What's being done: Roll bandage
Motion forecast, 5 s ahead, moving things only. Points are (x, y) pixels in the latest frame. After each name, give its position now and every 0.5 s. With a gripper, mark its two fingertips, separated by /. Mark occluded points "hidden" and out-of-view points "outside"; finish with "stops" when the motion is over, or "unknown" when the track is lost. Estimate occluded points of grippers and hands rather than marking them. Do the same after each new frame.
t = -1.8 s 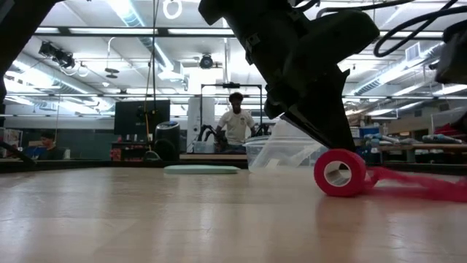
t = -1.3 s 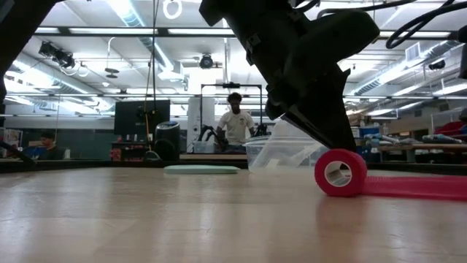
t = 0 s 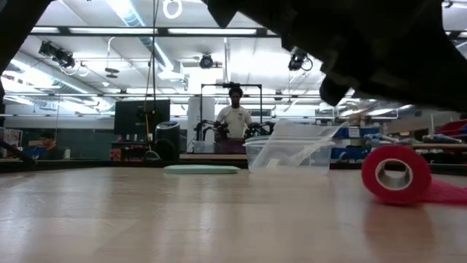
red bandage roll: (396, 175) (409, 176) (422, 178) (426, 178) (431, 177) (466, 175) (466, 178) hidden hidden hidden hidden
robot's left gripper: outside (369, 140)/(375, 140) (436, 182)/(450, 184) outside (401, 132)/(408, 133) outside outside (462, 170)/outside outside outside outside

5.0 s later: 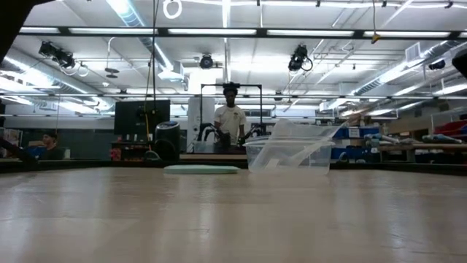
robot's left gripper: outside outside outside outside (284, 71)/(291, 65) (269, 113)/(275, 113) (264, 116)/(272, 121) (271, 120)/(277, 126) (271, 123)/(277, 129) (270, 124)/(276, 130) (269, 126)/(274, 132)
robot's right gripper: outside outside outside outside (421, 115)/(404, 114) (336, 114)/(330, 108) (322, 131)/(317, 126) (317, 142)/(312, 138) (314, 150)/(310, 146) (313, 149)/(311, 146) (311, 143)/(307, 140)

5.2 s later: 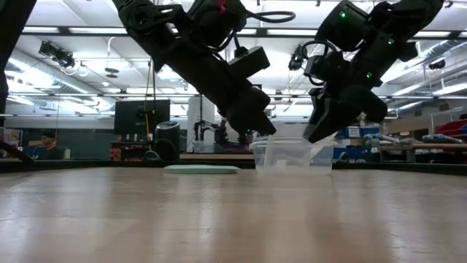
clear zip bag: (298, 145) (299, 145) (299, 145) (298, 138) (283, 73) (284, 61) (280, 65) (276, 73) (277, 79) (284, 77) (305, 67)
robot's left gripper: (268, 127)/(274, 132) (268, 126)/(274, 132) (268, 126)/(274, 132) (264, 117)/(270, 124) (255, 61)/(263, 62) (254, 42)/(262, 41) (255, 45)/(255, 45) (246, 54)/(246, 54) (249, 56)/(249, 56) (255, 49)/(256, 47) (271, 27)/(277, 19)
robot's right gripper: (310, 142)/(305, 138) (312, 128)/(307, 125) (316, 132)/(313, 130) (309, 120)/(309, 120) (298, 45)/(298, 45) (297, 23)/(297, 23) (299, 20)/(299, 20) (301, 7)/(299, 14) (277, 25)/(276, 30) (275, 43)/(275, 43) (301, 32)/(301, 32)

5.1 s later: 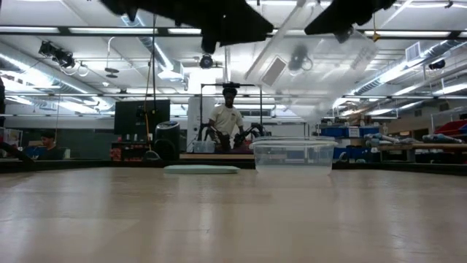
clear zip bag: (309, 64) (311, 62) (312, 60) (311, 59) (305, 61) (292, 53) (292, 50) (294, 54) (293, 58) (298, 60) (301, 63)
robot's left gripper: (266, 35)/(273, 27) (256, 51)/(263, 45) (252, 58)/(258, 53) (249, 53)/(254, 50) (250, 58)/(250, 58) (240, 32)/(240, 32) (247, 20)/(247, 20) (244, 32)/(244, 32) (243, 34)/(243, 34) (249, 27)/(252, 20) (262, 25)/(268, 13)
robot's right gripper: (306, 34)/(306, 34) (301, 34)/(301, 34) (307, 27)/(307, 27) (308, 23)/(308, 23) (314, 24)/(312, 29) (325, 7)/(323, 16) outside (327, 16)/(324, 25) (311, 21)/(309, 25) (311, 25)/(311, 25) (308, 26)/(308, 26)

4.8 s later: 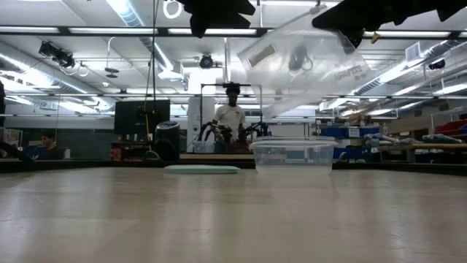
clear zip bag: (304, 62) (298, 64) (298, 71) (294, 71) (292, 70) (290, 68) (289, 69) (288, 75) (284, 79) (279, 87) (277, 93)
robot's left gripper: (250, 26)/(255, 14) (281, 13)/(288, 0) (297, 25)/(304, 12) (298, 22)/(305, 9) (305, 16)/(306, 15) (303, 22)/(306, 17) (304, 18)/(307, 11) (303, 19)/(306, 14) (303, 21)/(304, 20) (302, 29)/(302, 28) (300, 35)/(301, 34)
robot's right gripper: (312, 26)/(312, 26) (307, 25)/(307, 25) (303, 28)/(303, 28) (298, 30)/(298, 30) (297, 30)/(297, 30) (297, 29)/(297, 29) (298, 33)/(298, 33) (297, 33)/(297, 33) (298, 33)/(297, 34) (308, 25)/(306, 31) (300, 35)/(299, 37)

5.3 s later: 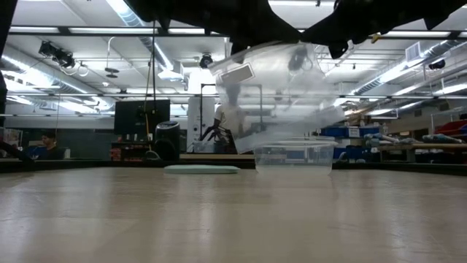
clear zip bag: (276, 95) (273, 102) (266, 121) (269, 110) (281, 93) (284, 88) (286, 92) (292, 100) (299, 102) (305, 103) (306, 100)
robot's left gripper: (300, 36)/(300, 35) (295, 48)/(295, 48) (283, 70)/(283, 70) (283, 55)/(283, 55) (290, 40)/(290, 40) (292, 34)/(292, 33) (290, 39)/(290, 38) (282, 56)/(282, 56) (267, 77)/(267, 77) (254, 90)/(254, 90) (257, 85)/(257, 84)
robot's right gripper: (299, 41)/(299, 41) (304, 49)/(304, 49) (309, 51)/(309, 51) (314, 43)/(313, 46) (306, 31)/(301, 41) (301, 34)/(300, 36) (301, 39)/(301, 39) (305, 48)/(305, 48) (309, 47)/(309, 47) (310, 48)/(310, 48) (309, 43)/(309, 43)

